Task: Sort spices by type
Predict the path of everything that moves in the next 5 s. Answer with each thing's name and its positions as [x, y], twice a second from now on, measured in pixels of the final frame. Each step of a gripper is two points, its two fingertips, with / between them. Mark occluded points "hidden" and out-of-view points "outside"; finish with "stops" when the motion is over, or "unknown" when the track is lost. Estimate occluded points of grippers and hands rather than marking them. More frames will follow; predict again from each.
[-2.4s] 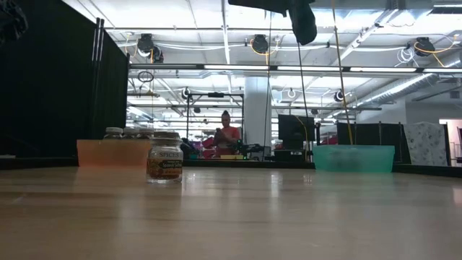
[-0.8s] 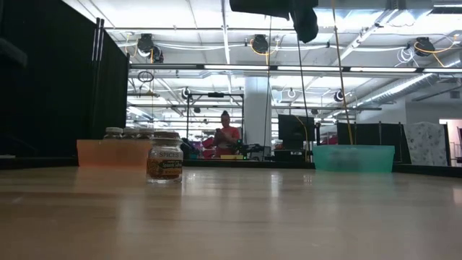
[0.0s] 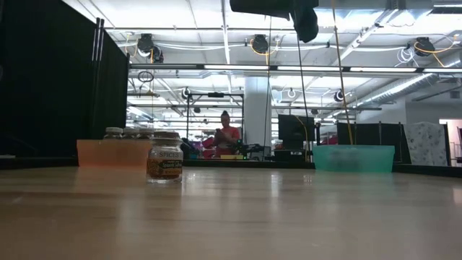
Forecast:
small glass saffron jar: [165, 157] [165, 157] [165, 157] [165, 157] [165, 157] [165, 157] [165, 157] [165, 157] [164, 157] [164, 157] [180, 134]
robot's right gripper: [234, 6]/[234, 6] [234, 6]/[234, 6] [235, 23]/[235, 23] [227, 22]/[227, 22] [218, 53]/[218, 53] [211, 50]/[217, 57] [166, 59]/[186, 78] [156, 98]/[179, 110] [156, 139]/[181, 144] [158, 136]/[174, 140] [171, 120]/[182, 126]

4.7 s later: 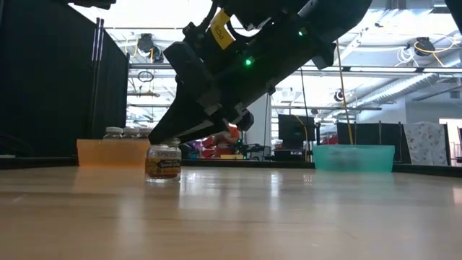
small glass saffron jar: [163, 157] [198, 121] [283, 100] [344, 110] [376, 118] [372, 125] [367, 130] [342, 99] [294, 38] [275, 27] [256, 17]
robot's left gripper: outside outside [114, 0]/outside outside [116, 0]/[114, 0] [116, 1]/[115, 1] [117, 1]/[115, 1] outside outside [210, 21]/[207, 17] [239, 33]/[239, 22]
robot's right gripper: [161, 136]/[172, 139] [189, 98]/[199, 104] [276, 89]/[284, 91] [337, 102]/[347, 104] [368, 112]/[380, 113] [363, 117]/[374, 117] [359, 123]/[369, 123] [340, 102]/[349, 104] [291, 5]/[293, 16] [269, 4]/[273, 15] outside/[266, 10]

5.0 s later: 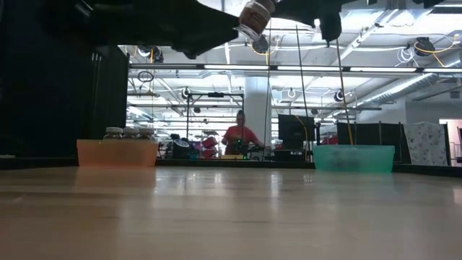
small glass saffron jar: [256, 17] [253, 20] [254, 23] [251, 52] [250, 54] [250, 39] [251, 30] [251, 44] [276, 75] [308, 100] [338, 112]
robot's left gripper: [239, 33]/[239, 22] [256, 28]/[258, 17] [258, 23]/[258, 16] [250, 66]/[251, 67] [246, 72]/[245, 76] [252, 38]/[251, 37] [253, 32]/[252, 30] [253, 32]/[252, 29] [247, 61]/[249, 62] [235, 54]/[240, 55] [199, 36]/[200, 34]
robot's right gripper: outside/[266, 10] [257, 0]/[262, 12] outside/[262, 12] outside/[271, 12] outside/[266, 14] [257, 13]/[265, 32] [255, 15]/[261, 28] [253, 22]/[258, 31] [271, 58]/[275, 63] [301, 89]/[305, 92] [330, 102]/[338, 104]

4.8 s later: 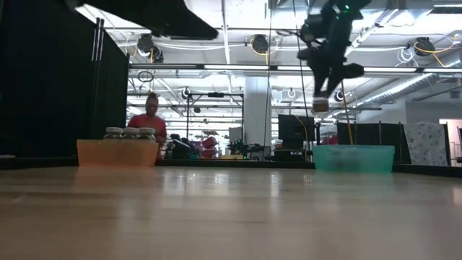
small glass saffron jar: [320, 103] [365, 126] [364, 137] [365, 143] [365, 152] stops
robot's left gripper: [216, 37]/[220, 36] [175, 38]/[174, 34] [158, 22]/[157, 14] [158, 23]/[157, 15] [158, 23]/[157, 15] [158, 23]/[157, 15] [158, 23]/[157, 14] [160, 14]/[159, 7] [161, 8]/[160, 3] [160, 12]/[159, 7] [160, 14]/[158, 11]
robot's right gripper: [316, 94]/[322, 96] [358, 119]/[366, 119] [355, 128]/[364, 127] [358, 137]/[367, 136] [358, 144]/[370, 142] [345, 137]/[363, 136] [342, 130]/[353, 129] [337, 119]/[343, 119] [362, 135]/[366, 132] [357, 143]/[364, 140] [367, 153]/[374, 150]

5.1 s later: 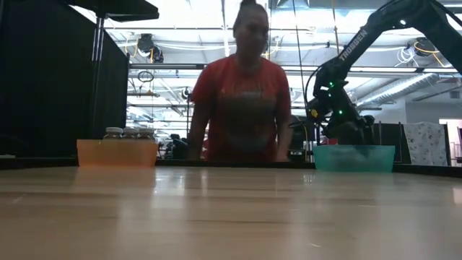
robot's left gripper: [160, 14]/[158, 10] [160, 13]/[158, 10] [160, 14]/[158, 11] [160, 14]/[158, 12] [160, 17]/[157, 15] [160, 17]/[157, 15] [156, 29]/[153, 28] [160, 12]/[157, 13] [157, 4]/[155, 5] stops
robot's right gripper: [367, 154]/[373, 151] [371, 153]/[373, 150] [373, 151]/[375, 148] [360, 155]/[367, 152] [358, 156]/[364, 152] [358, 152]/[369, 146] [342, 138]/[357, 134] [357, 149]/[370, 146] [355, 153]/[368, 151] [350, 159]/[364, 158] [353, 158]/[358, 157]

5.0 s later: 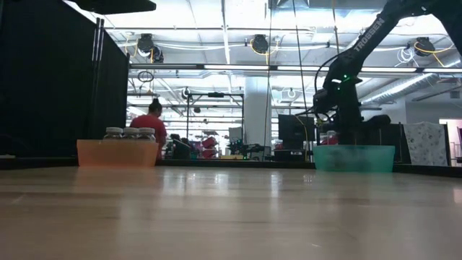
small glass saffron jar: [363, 157] [361, 157] [358, 158] [352, 160] [348, 161] [347, 161] [347, 161] [347, 161] [347, 161] [349, 161] [356, 162]
robot's left gripper: [157, 5]/[155, 6] [157, 5]/[155, 6] [157, 4]/[155, 6] [157, 4]/[155, 6] [157, 4]/[155, 5] [158, 3]/[154, 1] [194, 0]/outside [248, 10]/[248, 6] [221, 24]/[223, 23] [207, 33]/[210, 33] [197, 35]/[200, 35]
robot's right gripper: [353, 158]/[358, 157] [351, 159]/[361, 158] [348, 161]/[362, 160] [348, 157]/[358, 156] [333, 117]/[337, 118] [319, 88]/[319, 88] [340, 77]/[340, 77] [343, 69]/[343, 69] [335, 106]/[335, 106] [348, 137]/[348, 137] [346, 153]/[346, 153]

